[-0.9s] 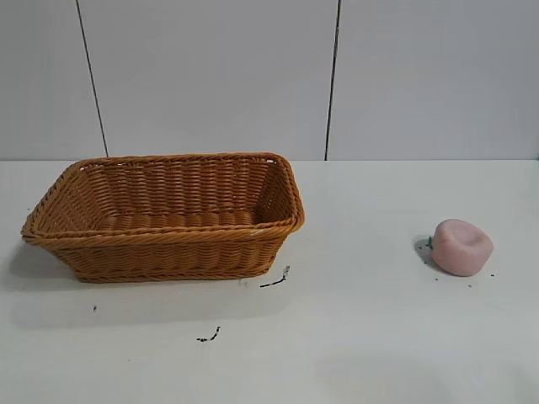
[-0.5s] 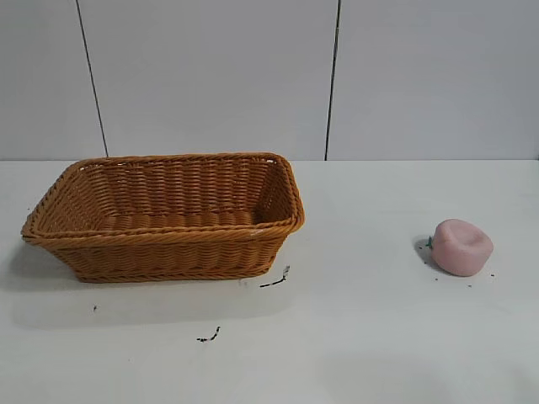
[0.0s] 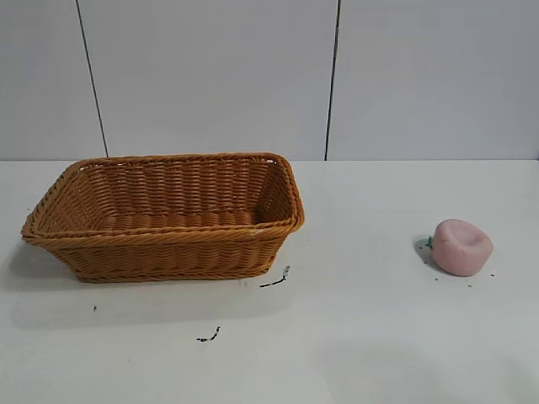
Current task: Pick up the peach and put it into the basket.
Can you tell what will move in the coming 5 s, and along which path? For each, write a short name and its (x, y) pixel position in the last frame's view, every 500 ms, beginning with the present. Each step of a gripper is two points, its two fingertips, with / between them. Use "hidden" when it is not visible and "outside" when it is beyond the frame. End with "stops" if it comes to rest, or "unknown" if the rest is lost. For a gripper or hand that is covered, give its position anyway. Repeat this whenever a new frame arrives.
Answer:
pink peach: (461, 247) (461, 247) (461, 247) (461, 247) (461, 247) (461, 247) (467, 225) (444, 140) (403, 64) (319, 122) (234, 180)
black robot gripper: outside outside (515, 168)/(537, 168) (479, 198)/(523, 197) (432, 237)/(503, 235) (428, 260)/(491, 258) (452, 240)/(480, 235) (433, 155)/(451, 149) (390, 79)/(410, 74) (304, 136)/(326, 130) (218, 193)/(242, 187)

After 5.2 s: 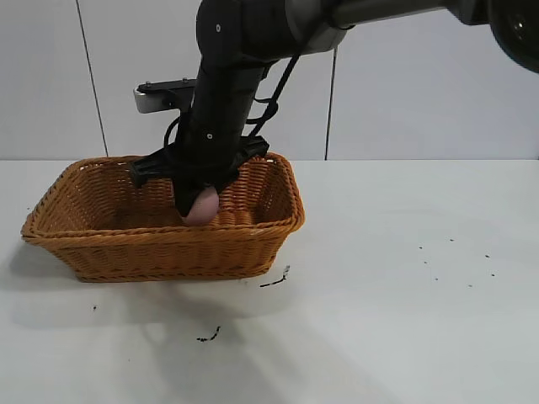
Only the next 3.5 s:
black robot gripper: (184, 216)/(208, 210) (186, 156)/(237, 148) (225, 108)/(294, 101) (375, 96)/(442, 98) (429, 67)/(503, 71) (467, 36)/(537, 40) outside outside

